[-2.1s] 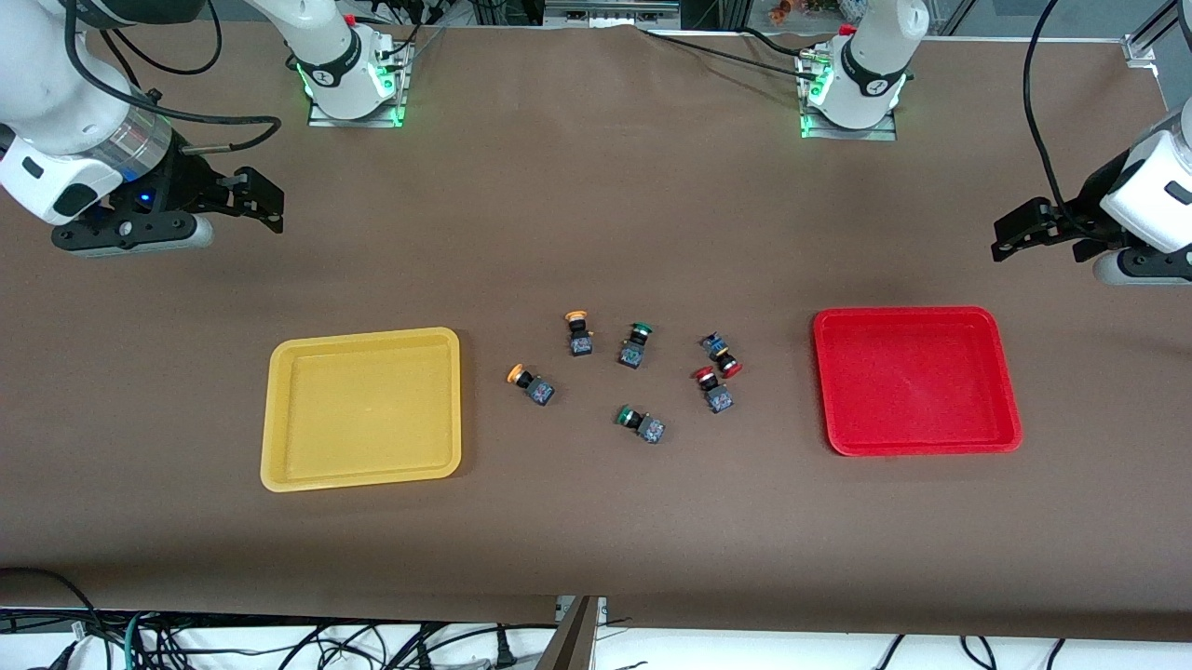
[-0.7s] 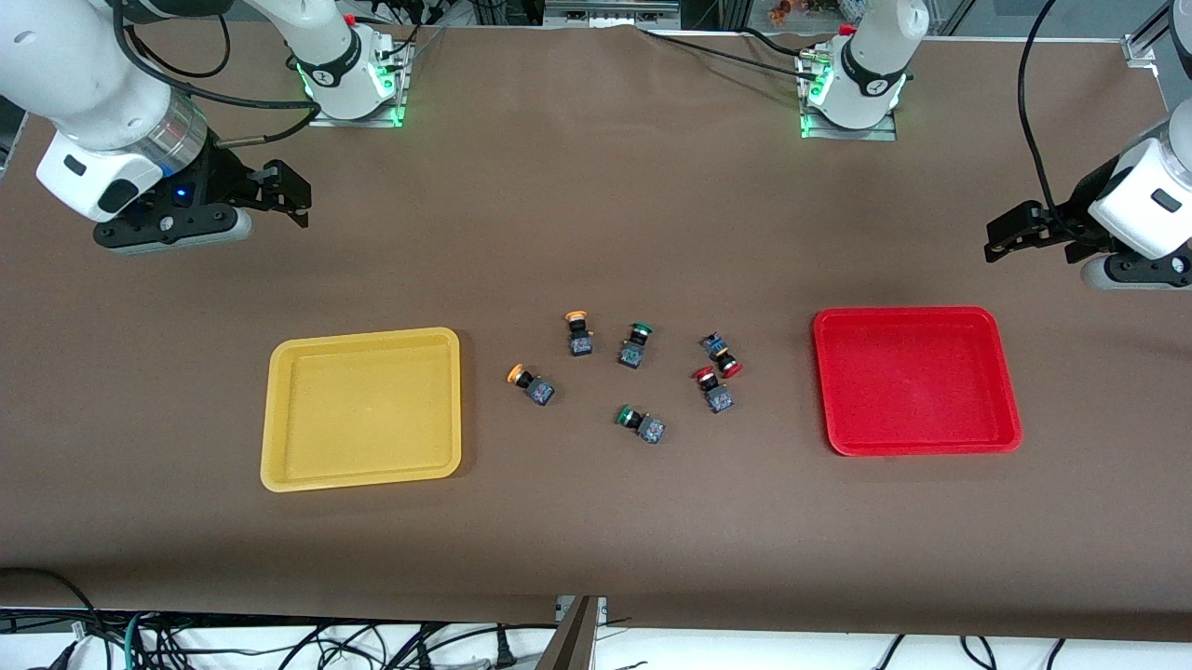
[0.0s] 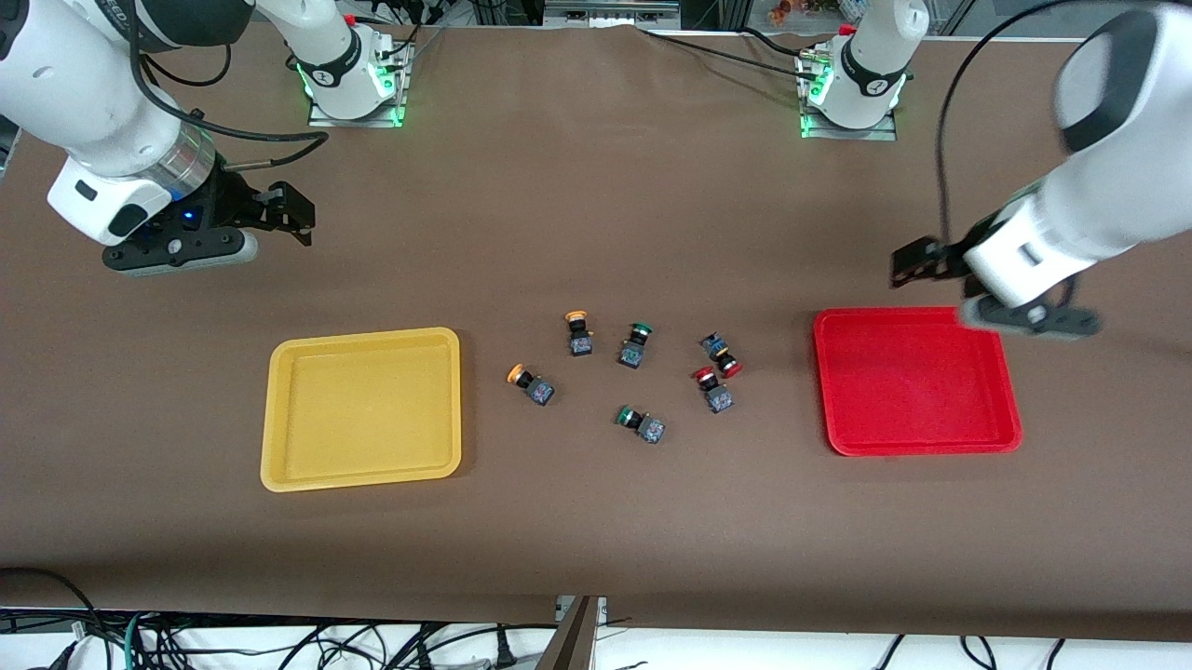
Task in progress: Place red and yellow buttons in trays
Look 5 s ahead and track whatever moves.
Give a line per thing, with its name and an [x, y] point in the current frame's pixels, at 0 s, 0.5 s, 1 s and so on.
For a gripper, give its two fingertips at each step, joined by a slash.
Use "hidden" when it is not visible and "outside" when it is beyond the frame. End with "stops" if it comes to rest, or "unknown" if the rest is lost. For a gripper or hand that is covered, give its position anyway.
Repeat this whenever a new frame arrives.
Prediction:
red push button: [713, 389] [713, 389] hidden hidden hidden hidden hidden hidden hidden hidden [870, 380]
robot's left gripper: [899, 278]/[966, 287] [754, 371]/[811, 381] [695, 385]/[746, 397] [695, 394]/[743, 406] [690, 387]/[715, 393] [737, 392]/[761, 396] [871, 384]/[895, 392] [862, 376]/[884, 384] [852, 371]/[896, 387] [764, 356]/[814, 354] [693, 356]/[737, 338]
robot's right gripper: [233, 251]/[305, 240] [225, 255]/[299, 244] [221, 252]/[295, 241] [234, 243]/[308, 230] [234, 241]/[308, 229] [221, 240]/[298, 228] [291, 270]/[357, 255] [447, 336]/[499, 311] [507, 376]/[548, 347] [523, 395]/[561, 364] [528, 397]/[545, 384]

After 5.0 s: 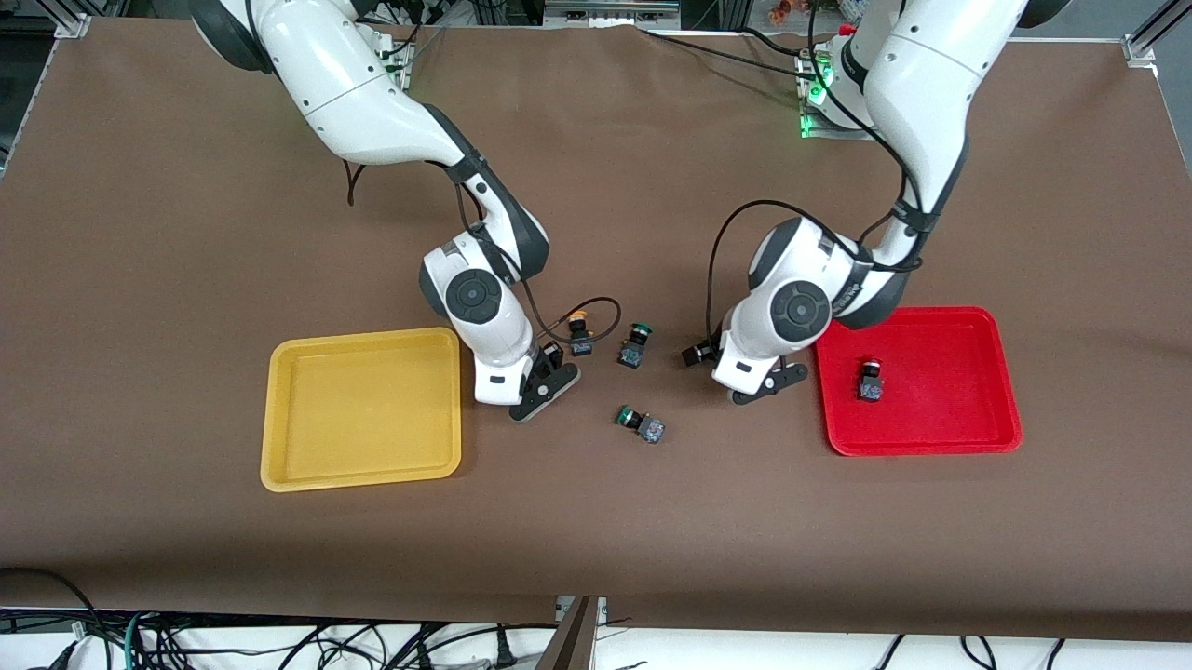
robot's left gripper: [695, 356]/[740, 338] [695, 353]/[724, 340] [762, 354]/[780, 350] [859, 355]/[879, 357] [921, 364]/[941, 368] [893, 365]/[947, 376] [989, 293]/[1072, 302] [1011, 258]/[1088, 261] [1003, 228]/[1080, 230] stops
robot's right gripper: [529, 397]/[547, 383] [437, 398]/[457, 383] [352, 424]/[379, 406] [376, 409]/[425, 386] [500, 345]/[551, 342] [556, 332]/[603, 334] [564, 328]/[598, 329] [559, 336]/[576, 337] [450, 374]/[468, 371] [405, 389]/[430, 384] [371, 382]/[428, 374]

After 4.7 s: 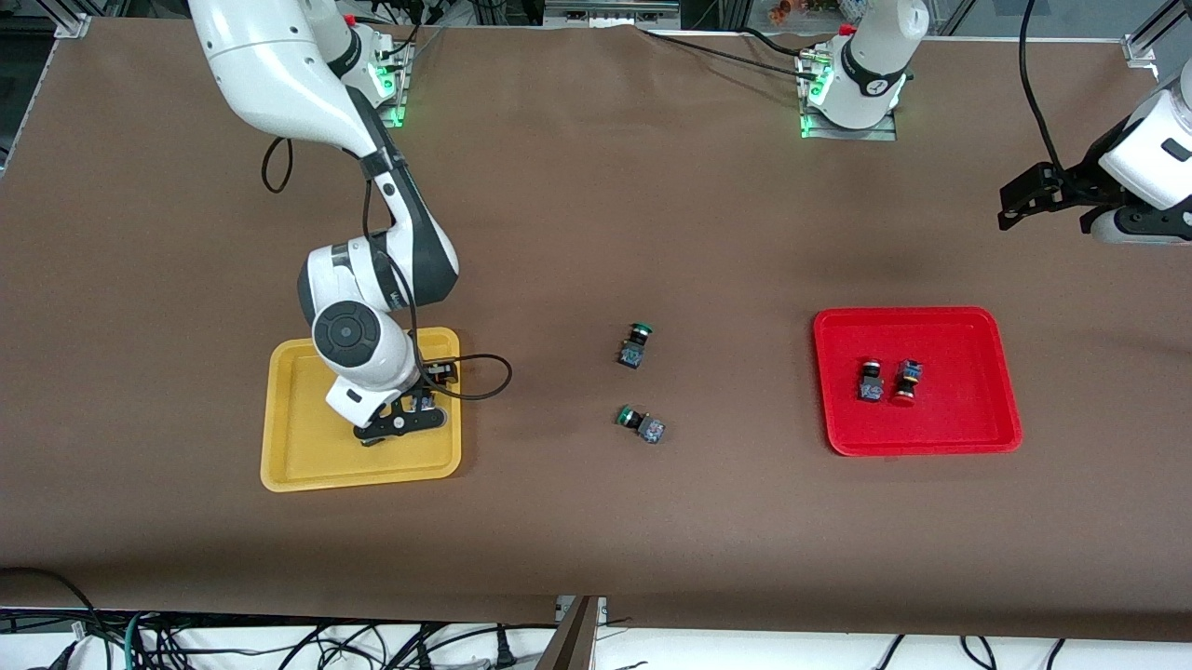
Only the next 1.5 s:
robot's right gripper: [397, 390]/[440, 383] [327, 353]/[390, 345] [235, 259]/[306, 253] unknown

